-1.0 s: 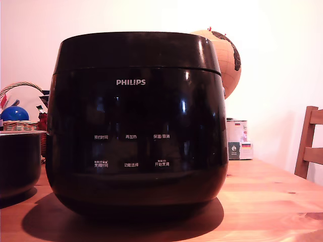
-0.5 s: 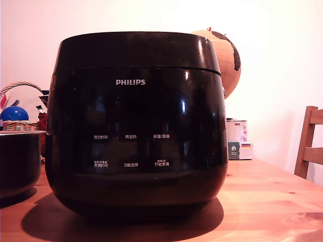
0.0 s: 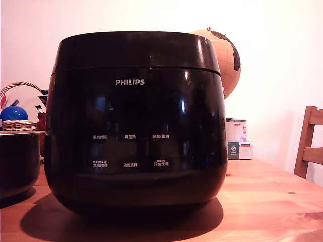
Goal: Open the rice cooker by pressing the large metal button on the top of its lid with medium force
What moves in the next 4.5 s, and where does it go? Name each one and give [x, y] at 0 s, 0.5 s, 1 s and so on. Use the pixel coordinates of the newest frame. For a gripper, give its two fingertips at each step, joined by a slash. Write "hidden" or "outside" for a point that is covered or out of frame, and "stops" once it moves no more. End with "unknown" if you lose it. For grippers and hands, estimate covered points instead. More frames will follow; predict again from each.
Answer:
black rice cooker lid: [137, 52] [137, 52] [137, 52] [137, 52] [137, 52] [137, 52] [137, 50] [137, 40] [140, 32] [145, 30]
black robot gripper: outside outside outside [139, 30]/[136, 31] [140, 32]/[137, 33] [140, 36]/[137, 37] [140, 30]/[136, 32] [144, 24]/[141, 25] outside outside

